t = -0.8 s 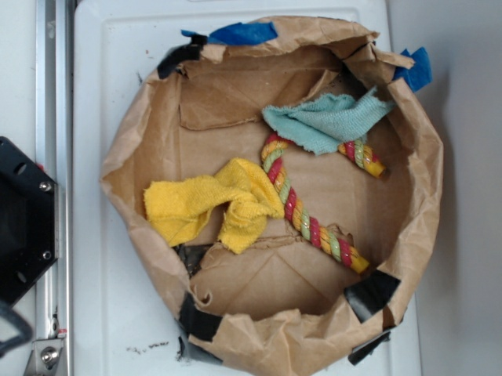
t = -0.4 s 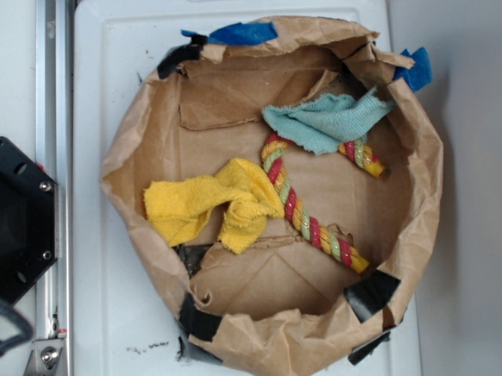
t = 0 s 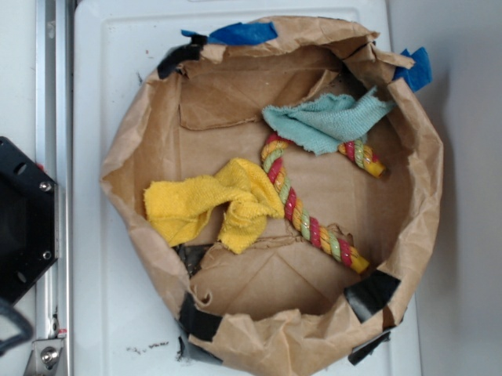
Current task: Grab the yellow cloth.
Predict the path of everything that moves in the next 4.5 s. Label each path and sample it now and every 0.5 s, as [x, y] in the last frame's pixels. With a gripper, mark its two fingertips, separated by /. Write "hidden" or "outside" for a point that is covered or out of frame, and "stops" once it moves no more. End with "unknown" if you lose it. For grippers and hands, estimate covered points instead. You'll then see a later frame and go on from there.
yellow cloth: [215, 204] [215, 204] [215, 204] [215, 203] [215, 202] [215, 202] [213, 201] [208, 199] [179, 163] [187, 167]
black robot gripper: outside outside outside [268, 139]/[176, 143] [266, 161]/[194, 162] [263, 182]/[212, 181] [253, 186]/[222, 184] [238, 179]/[222, 178] [208, 147]/[187, 147] [231, 139]/[208, 141]

